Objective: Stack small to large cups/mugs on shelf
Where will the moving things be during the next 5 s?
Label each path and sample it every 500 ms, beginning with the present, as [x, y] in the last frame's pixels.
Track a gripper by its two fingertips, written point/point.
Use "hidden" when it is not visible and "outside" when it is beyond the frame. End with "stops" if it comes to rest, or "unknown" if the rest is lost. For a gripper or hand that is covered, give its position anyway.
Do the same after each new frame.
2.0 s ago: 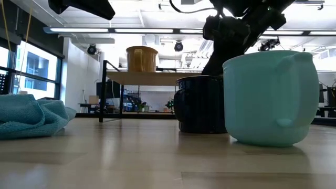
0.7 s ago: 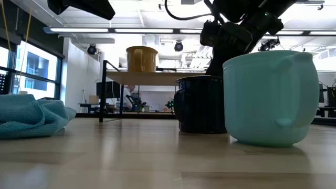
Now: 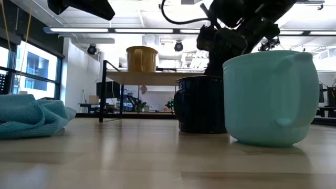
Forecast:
black enamel mug: [203, 104] [204, 104] [192, 84] [197, 59] [196, 42] [190, 45] [183, 51] [177, 54] [177, 57] [177, 59] [176, 60]
robot's left gripper: [112, 19]/[113, 17] [111, 20]/[112, 18] [111, 20]/[112, 19] [110, 21]/[111, 20] [110, 21]/[111, 20] [116, 14]/[117, 12] [109, 17]/[110, 15] outside outside stops
robot's right gripper: [199, 89]/[199, 92] [198, 89]/[198, 89] [189, 65]/[189, 65] [190, 40]/[190, 40] [194, 24]/[194, 24] [189, 29]/[189, 29] [178, 40]/[178, 40] [177, 44]/[177, 44] [177, 45]/[177, 45] [175, 50]/[175, 50] [174, 51]/[173, 52]

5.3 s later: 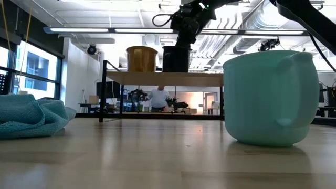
robot's right gripper: [173, 53]/[173, 54] [171, 57]/[170, 58] [172, 58]/[171, 59] [171, 54]/[171, 56] [176, 56]/[176, 58] [177, 57]/[177, 58] [174, 57]/[174, 57] [173, 55]/[173, 55] [172, 58]/[171, 58] stops

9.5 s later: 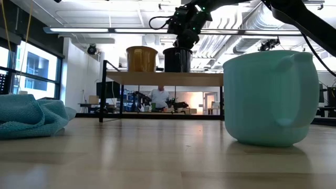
robot's right gripper: [174, 61]/[173, 61] [173, 60]/[172, 61] [173, 61]/[172, 61] [173, 60]/[172, 60] [174, 56]/[173, 56] [177, 44]/[176, 45] [195, 10]/[193, 12] outside outside outside outside

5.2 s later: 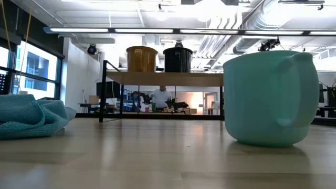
robot's right gripper: outside outside outside outside/[246, 0] [261, 18]/[254, 26] [259, 35]/[253, 42] [246, 55]/[240, 61] [248, 73]/[242, 77] stops

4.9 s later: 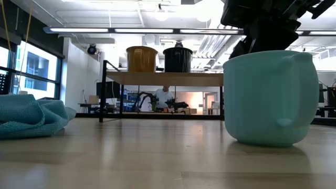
mint green mug: [270, 98] [275, 97] [271, 80] [264, 51] [256, 23] [242, 23] [232, 27] [227, 35] [221, 42] [217, 42] [214, 50]
robot's right gripper: [246, 74]/[241, 78] [245, 75]/[245, 75] [242, 76]/[242, 76] [235, 48]/[235, 48] [235, 22]/[235, 22] [228, 18]/[228, 18] [224, 22]/[224, 22] [220, 30]/[220, 30] [216, 34]/[216, 34] [210, 35]/[210, 35] [209, 44]/[209, 44]

